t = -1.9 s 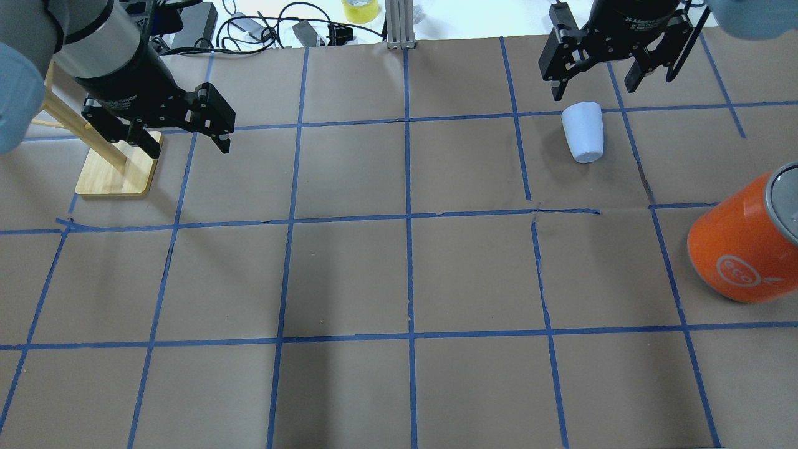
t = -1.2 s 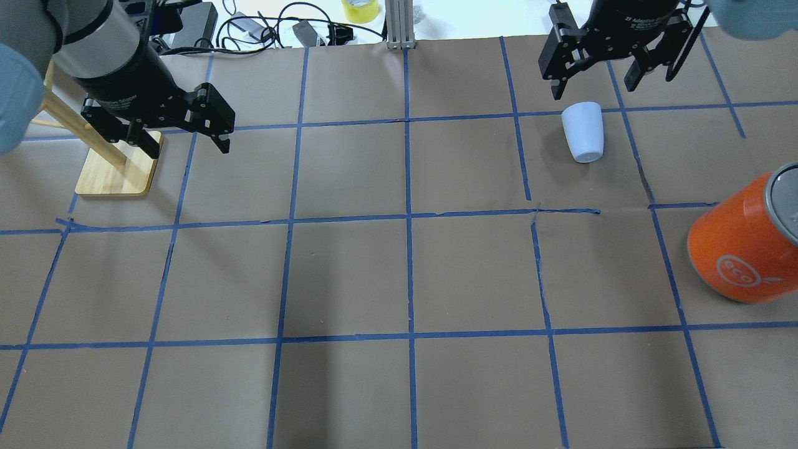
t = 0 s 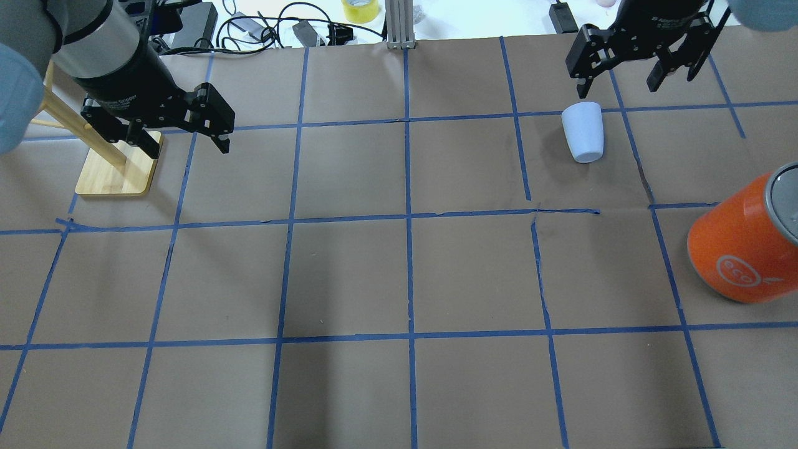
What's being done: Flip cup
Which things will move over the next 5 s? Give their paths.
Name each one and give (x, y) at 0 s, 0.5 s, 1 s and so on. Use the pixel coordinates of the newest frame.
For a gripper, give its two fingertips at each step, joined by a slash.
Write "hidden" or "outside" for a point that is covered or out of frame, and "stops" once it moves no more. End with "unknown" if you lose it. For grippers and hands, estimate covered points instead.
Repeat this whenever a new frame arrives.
pale blue cup: (583, 132) (583, 132) (583, 132) (583, 132) (583, 132) (565, 125) (510, 124) (427, 140) (359, 157) (350, 170) (349, 173)
robot's right gripper: (583, 93)/(648, 86) (605, 97)/(662, 96) (574, 109)/(621, 108) (563, 129)/(606, 127) (560, 139)/(601, 138) (557, 130)/(591, 127) (476, 124)/(507, 109) (385, 155)/(405, 128) (364, 180)/(374, 148) (352, 198)/(358, 165) (354, 203)/(358, 169)

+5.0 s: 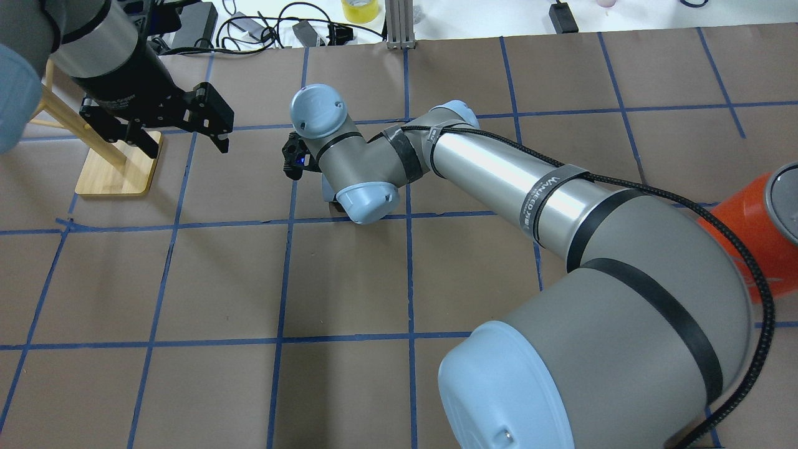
pale blue cup: (349, 173) (349, 173) (349, 173) (349, 173) (349, 173) (349, 173) (350, 173) (339, 168) (306, 152) (264, 138) (240, 138)
robot's left gripper: (159, 153)/(223, 147) (159, 153)/(224, 147) (164, 148)/(226, 144) (204, 136)/(252, 127) (261, 150)/(296, 140) (311, 157)/(334, 138) (333, 163)/(349, 143) (344, 159)/(350, 150) (342, 138)/(343, 136) (273, 120)/(274, 119) (236, 128)/(238, 128)
robot's right gripper: (354, 203)/(358, 169) (356, 192)/(366, 153) (372, 165)/(406, 140) (426, 144)/(469, 133) (447, 141)/(491, 134) (456, 139)/(499, 134) (458, 138)/(502, 134) (456, 123)/(502, 125) (506, 88)/(564, 89) (541, 90)/(607, 92) (544, 96)/(610, 98)

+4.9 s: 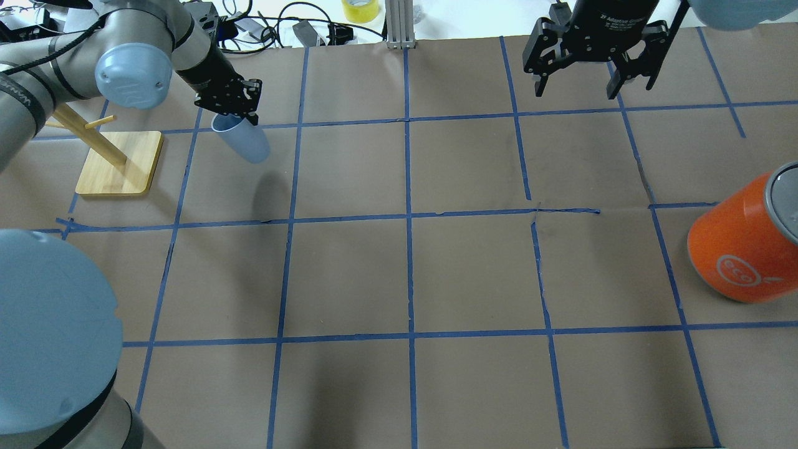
robot's left gripper: (237, 125)/(239, 126) (240, 131)/(242, 132) (248, 131)/(251, 131) (234, 125)/(256, 129) (192, 102)/(243, 112) (173, 118)/(234, 124) (181, 144)/(244, 137) (174, 149)/(239, 142) stops
robot's right gripper: (543, 95)/(609, 98) (547, 96)/(614, 98) (550, 95)/(616, 97) (550, 95)/(617, 97) (558, 96)/(625, 97) stops

